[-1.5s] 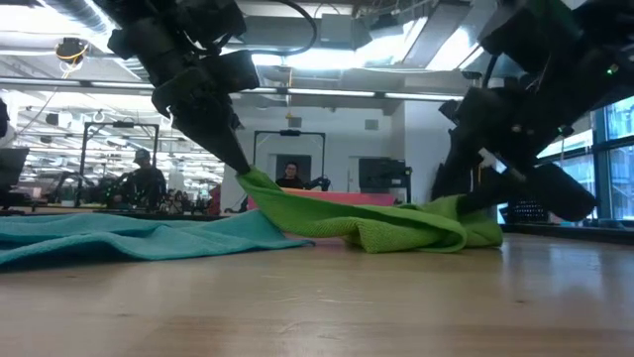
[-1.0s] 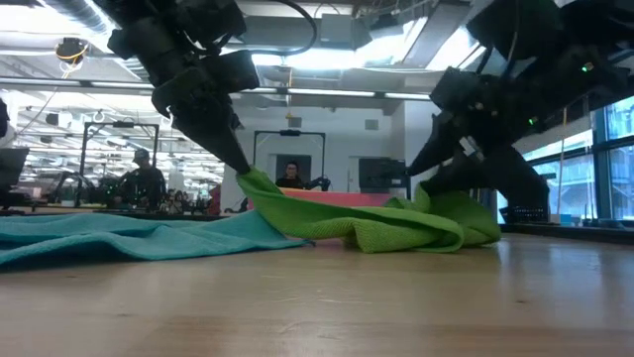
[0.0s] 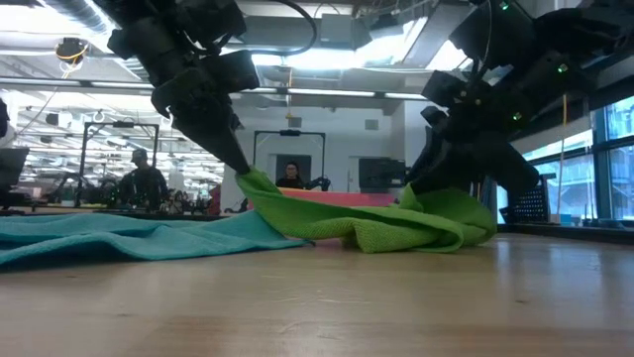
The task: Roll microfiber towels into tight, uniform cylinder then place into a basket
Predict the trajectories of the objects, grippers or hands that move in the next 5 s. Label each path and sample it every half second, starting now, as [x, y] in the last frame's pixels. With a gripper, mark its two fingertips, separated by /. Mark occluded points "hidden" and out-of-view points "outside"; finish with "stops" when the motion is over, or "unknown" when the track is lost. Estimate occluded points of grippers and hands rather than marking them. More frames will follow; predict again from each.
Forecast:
green microfiber towel: [372, 218] [376, 212] [379, 205] [400, 190] [446, 163] [492, 135] [503, 115] [464, 106] [456, 108] [456, 112] [457, 116]
robot's left gripper: [247, 173]/[247, 173] [247, 173]/[247, 173] [246, 173]/[246, 173] [267, 138]/[267, 138] [294, 13]/[294, 13] outside outside [359, 62]/[358, 59] [403, 109]/[402, 99] [413, 140]/[421, 133] [415, 152]/[418, 150]
robot's right gripper: [410, 191]/[405, 184] [411, 219]/[397, 202] [391, 201]/[385, 192] [380, 101]/[380, 101] outside outside outside outside outside stops

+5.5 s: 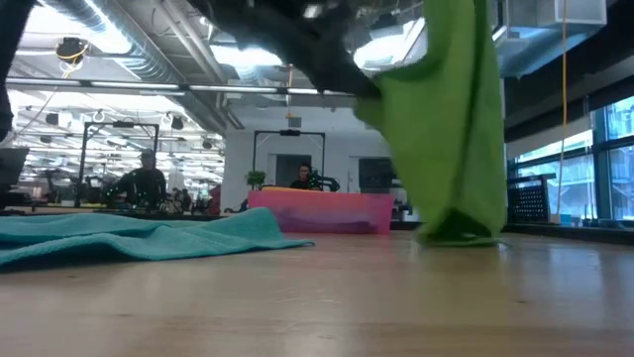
green microfiber towel: [446, 113] [402, 109] [412, 117] [399, 110] [405, 130] [412, 159] [411, 184] [411, 207] [420, 213] [434, 218] [455, 228]
robot's left gripper: [381, 95]/[381, 95] [322, 22]/[322, 22] [305, 25]/[305, 25] outside outside [298, 94]/[298, 94] [305, 128]/[305, 128] [312, 161]/[312, 161] [326, 173]/[326, 173] [358, 177]/[358, 178] [365, 177]/[356, 177]
robot's right gripper: outside outside outside outside outside [460, 56]/[460, 57] [459, 109]/[459, 109] [461, 151]/[461, 151] [477, 165]/[477, 165] [482, 160]/[481, 160] [524, 164]/[512, 169]

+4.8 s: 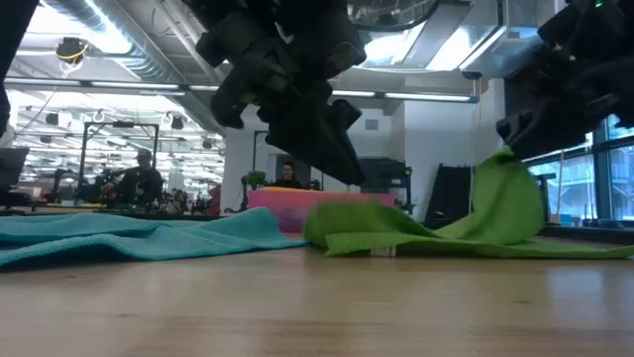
green microfiber towel: [451, 227] [461, 229] [461, 229] [466, 238] stops
robot's left gripper: [360, 181]/[354, 181] [364, 181]/[357, 183] [360, 187]/[356, 188] [357, 189]/[353, 191] [383, 166]/[381, 167] [407, 129]/[407, 127] [409, 125]/[409, 121] [408, 127]/[407, 124] [355, 181]/[353, 178] [328, 204]/[326, 202] [307, 242]/[304, 242]
robot's right gripper: [499, 157]/[493, 160] [540, 160]/[526, 168] [550, 149]/[530, 166] [618, 112]/[576, 165] [524, 135]/[503, 161] [505, 134]/[491, 151] [498, 137]/[486, 152] [497, 135]/[485, 150] [517, 154]/[505, 170] [540, 205]/[536, 210] [561, 249]/[560, 251]

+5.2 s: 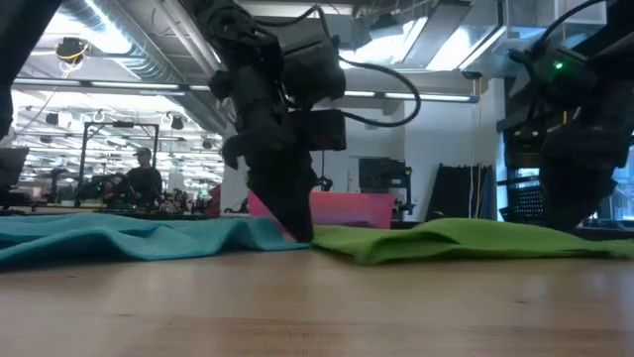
green microfiber towel: [461, 241] [408, 240] [408, 240] [400, 240] [390, 240] [385, 238] [387, 239] [389, 240] [390, 241] [391, 243] [402, 244]
teal microfiber towel: [129, 238] [117, 236] [117, 236] [98, 233] [87, 230] stops
robot's left gripper: [303, 249]/[299, 249] [256, 239]/[249, 239] [237, 209]/[230, 208] [109, 256]/[96, 257] [188, 138]/[183, 136] [259, 164]/[254, 164] [288, 166]/[285, 167] [326, 172]/[325, 174] [304, 223]/[302, 224] [295, 240]/[292, 237] [312, 187]/[303, 177]
robot's right gripper: [547, 247]/[547, 249] [517, 236]/[517, 236] [493, 209]/[493, 210] [506, 211]/[505, 214] [508, 249]/[508, 249] [482, 236]/[482, 235] [456, 183]/[457, 183] [454, 196]/[455, 196] [458, 202]/[460, 203] [486, 216]/[488, 215] [486, 217]/[488, 216]

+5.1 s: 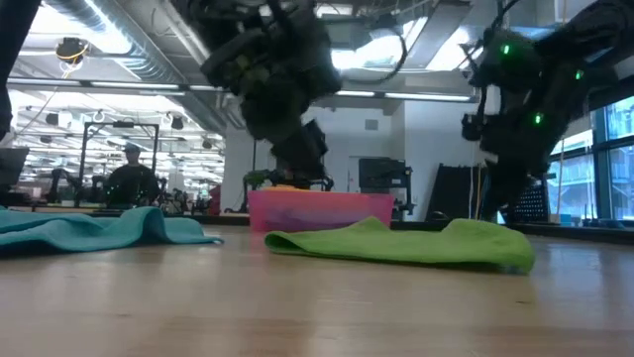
robot's left gripper: [319, 176]/[312, 166] [383, 134]/[380, 129] [388, 139]/[385, 134] [370, 154]/[365, 149] [309, 197]/[299, 200] [260, 166]/[247, 172] [279, 187]/[264, 198] [283, 201]/[259, 220] [283, 229]/[254, 251] [301, 228]/[273, 251] [287, 252]/[281, 256]
robot's right gripper: [484, 214]/[486, 214] [477, 147]/[474, 152] [445, 155]/[442, 158] [462, 171]/[456, 175] [480, 171]/[459, 178] [455, 146]/[439, 155] [455, 146]/[436, 151] stops

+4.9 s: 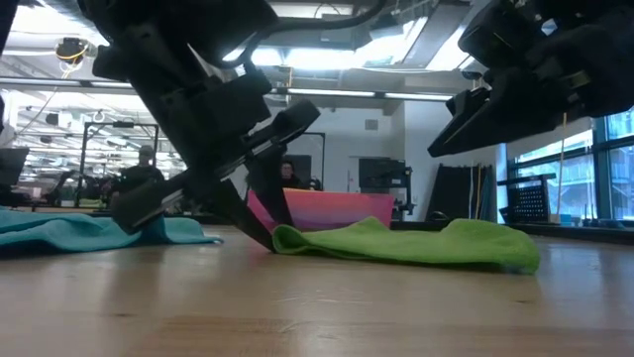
green microfiber towel: [409, 244] [413, 244] [432, 238] [424, 218] [411, 209] [406, 213] [404, 213] [404, 213] [402, 214] [399, 215] [396, 215]
robot's left gripper: [289, 251]/[276, 261] [286, 253]/[286, 253] [310, 215]/[310, 215] [328, 187]/[328, 187] [344, 161]/[344, 161] [330, 176]/[330, 176] [330, 176]/[330, 176] [329, 177]/[329, 177] [327, 178]/[327, 178] stops
robot's right gripper: [447, 150]/[431, 152] [471, 143]/[445, 149] [475, 116]/[441, 126] [433, 128]/[405, 132] [390, 189]/[379, 174] [477, 228]/[451, 206] [469, 215]/[448, 201] [474, 225]/[462, 215] [490, 234]/[484, 230] [521, 247]/[486, 234] [476, 259]/[459, 236]

